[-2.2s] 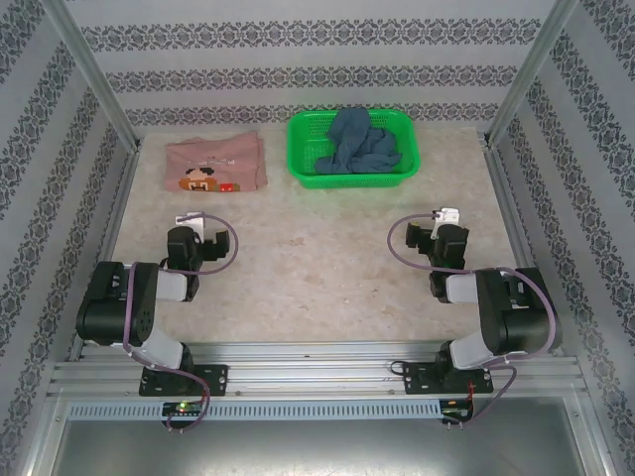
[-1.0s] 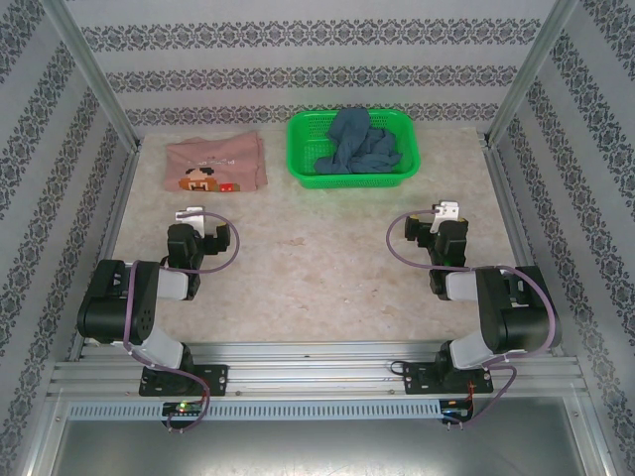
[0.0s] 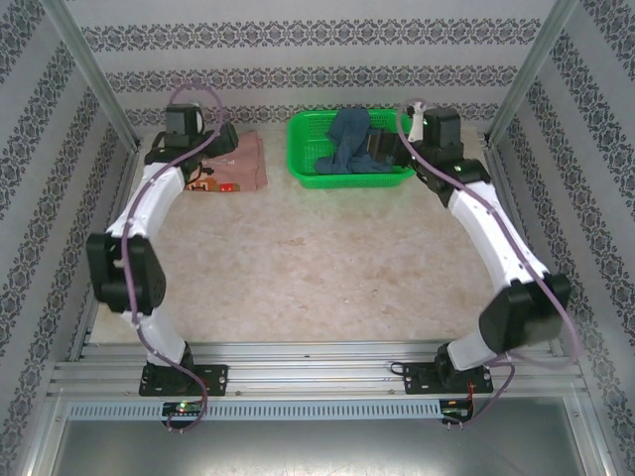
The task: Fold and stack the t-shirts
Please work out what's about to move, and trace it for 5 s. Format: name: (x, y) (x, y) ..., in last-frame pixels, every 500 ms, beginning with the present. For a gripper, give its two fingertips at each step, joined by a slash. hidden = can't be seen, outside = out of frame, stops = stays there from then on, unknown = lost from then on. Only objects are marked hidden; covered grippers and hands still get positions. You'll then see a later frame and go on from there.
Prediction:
blue t-shirt: (358, 146) (358, 146) (357, 147) (371, 150) (381, 146) (355, 143) (305, 176) (291, 253) (291, 266) stops
folded pink printed t-shirt: (215, 164) (211, 166) (204, 169) (187, 173) (183, 170) stops
green plastic basket: (353, 149) (353, 149) (353, 150) (367, 153) (382, 153) (382, 153) (382, 153) (382, 153) (382, 153) (384, 150) (385, 148)
robot's left gripper: (195, 144)/(228, 135) (197, 178)/(224, 164) (183, 186)/(206, 170) (144, 202)/(166, 182) (153, 187)/(175, 165) (142, 152)/(165, 129) (121, 113)/(149, 88) (204, 204)/(235, 191) (236, 260)/(268, 250) (234, 273)/(266, 262) (232, 272)/(264, 262)
robot's right gripper: (376, 142)/(411, 145) (336, 152)/(365, 159) (332, 158)/(355, 164) (370, 171)/(378, 174) (384, 149)/(385, 149) (358, 82)/(360, 82) (304, 100)/(306, 100) (313, 179)/(334, 185) (360, 205)/(386, 183) (371, 198)/(385, 171) (377, 188)/(390, 165)

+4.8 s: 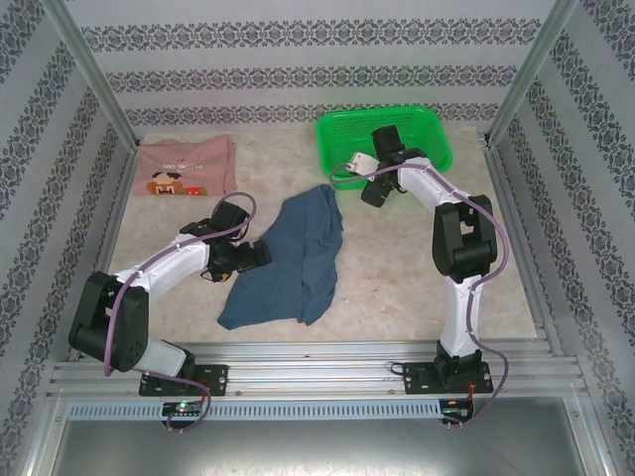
green plastic basket: (385, 148) (385, 148) (427, 168) (470, 179) (478, 181) stops
robot's left gripper: (232, 273)/(264, 262) (232, 272)/(264, 262) (234, 269)/(266, 259) (236, 272)/(268, 262) (239, 266)/(272, 258) (280, 295)/(303, 299) (285, 316)/(304, 320) (290, 312)/(304, 315) (294, 296)/(294, 296) (286, 304)/(297, 305) (294, 308)/(297, 308)
robot's right gripper: (372, 196)/(386, 170) (385, 189)/(395, 173) (401, 191)/(404, 188) (428, 187)/(433, 186) (390, 182)/(419, 178) (360, 270)/(385, 280) (357, 279)/(381, 292) (351, 281)/(374, 293) (338, 284)/(361, 295) (321, 280)/(344, 291) (322, 281)/(344, 292)

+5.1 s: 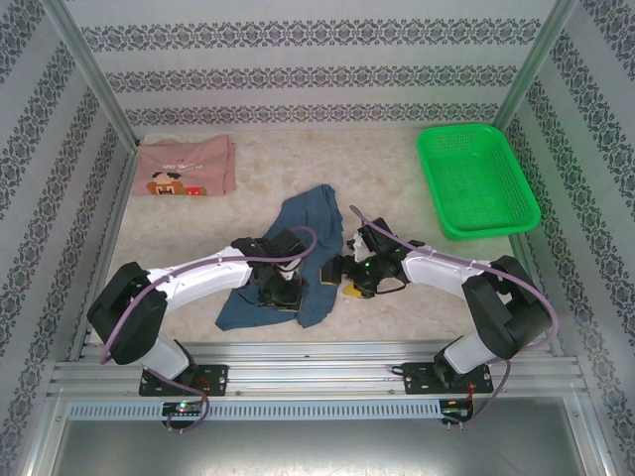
blue t-shirt: (290, 266) (287, 265) (285, 265) (286, 267) (287, 268) (288, 265) (298, 229) (310, 204) (314, 257) stops
robot's left gripper: (295, 309)/(296, 309) (259, 251)/(259, 251) (214, 233)/(214, 233) (216, 234)/(216, 234) (217, 232)/(217, 232) (217, 231)/(217, 231) (206, 196)/(206, 195) (201, 167)/(201, 167) (218, 258)/(218, 258) (217, 268)/(217, 268) (217, 268)/(217, 268)
robot's right gripper: (322, 281)/(344, 291) (326, 269)/(335, 274) (346, 232)/(347, 232) (313, 275)/(324, 278) (336, 190)/(353, 198) (327, 202)/(339, 207) (342, 159)/(343, 159) (376, 167)/(377, 167) (356, 282)/(371, 282) (387, 285)/(405, 295) (391, 300)/(402, 312)

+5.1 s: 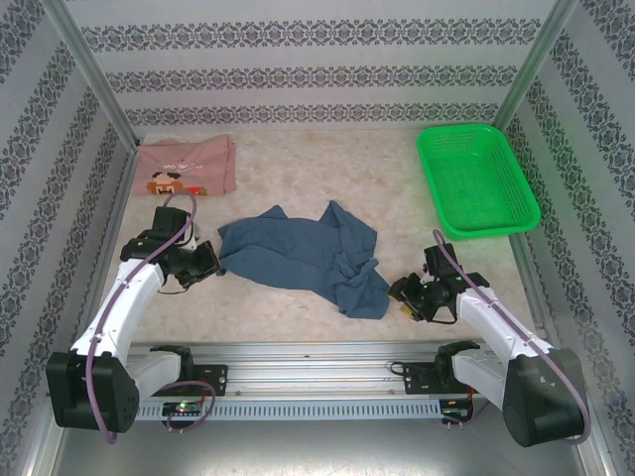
blue t-shirt: (314, 258) (314, 258) (314, 258) (314, 259) (315, 259) (312, 248) (309, 234) (305, 221) (305, 231) (305, 243) (296, 219)
robot's left gripper: (217, 268)/(217, 268) (217, 270)/(217, 269) (217, 271)/(217, 271) (217, 270)/(217, 270) (218, 270)/(218, 270) (218, 269)/(218, 269) (217, 258)/(217, 258) (187, 182)/(187, 182) (195, 185)/(195, 185) (211, 257)/(211, 257) (190, 200)/(190, 200)
robot's right gripper: (391, 296)/(401, 307) (389, 291)/(398, 302) (395, 298)/(398, 301) (392, 282)/(400, 291) (393, 288)/(400, 298) (393, 289)/(400, 298) (401, 268)/(401, 269) (427, 186)/(427, 187) (433, 164)/(434, 165) (392, 243)/(393, 243) (411, 200)/(412, 200)

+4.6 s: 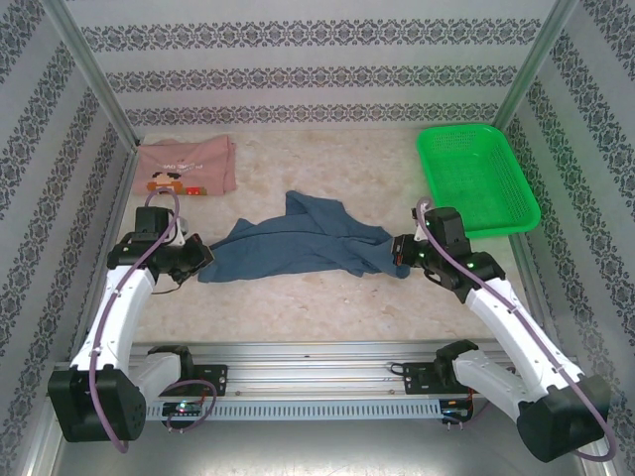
blue t-shirt: (304, 244) (295, 213) (288, 159) (314, 187) (335, 221) (336, 258) (337, 269) stops
robot's left gripper: (211, 259)/(211, 259) (178, 171)/(178, 171) (133, 91)/(133, 91) (136, 104)/(136, 104) (176, 154)/(176, 154) (220, 242)/(220, 242) (243, 273)/(243, 273) (234, 263)/(247, 259) (235, 282)/(247, 281) (234, 291)/(245, 291) (235, 285)/(247, 285)
robot's right gripper: (395, 245)/(396, 245) (424, 170)/(425, 170) (472, 70)/(473, 70) (522, 63)/(523, 63) (453, 95)/(453, 95) (424, 187)/(425, 187) (433, 205)/(434, 205) (432, 208)/(432, 209) stops

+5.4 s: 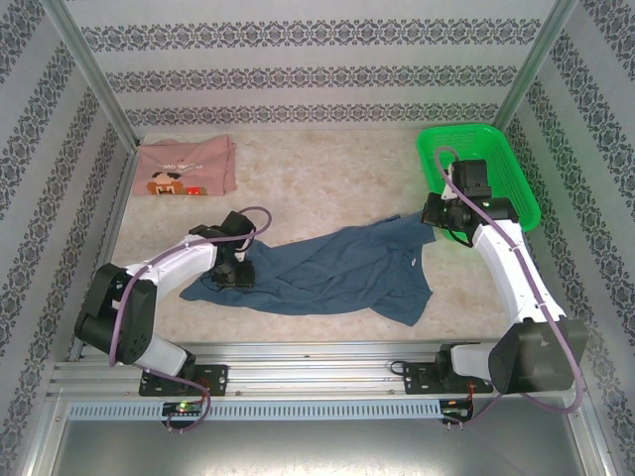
blue t-shirt: (337, 271) (329, 263) (321, 255) (315, 246) (318, 229) (322, 212) (322, 191) (313, 156) (303, 121) (305, 172) (307, 223)
robot's left gripper: (236, 285)/(248, 285) (240, 281)/(247, 282) (242, 275)/(242, 275) (192, 173)/(192, 173) (160, 124)/(160, 124) (156, 102)/(157, 102) (207, 72)/(207, 72) (166, 5)/(166, 5) (171, 76)/(171, 76) (196, 254)/(196, 253) (176, 287)/(176, 287)
robot's right gripper: (431, 212)/(432, 212) (431, 212)/(431, 213) (431, 211)/(432, 212) (447, 163)/(448, 163) (487, 100)/(488, 100) (505, 66)/(506, 66) (433, 62)/(433, 62) outside (440, 88)/(440, 88) (416, 245)/(417, 246) (417, 278)/(418, 278)

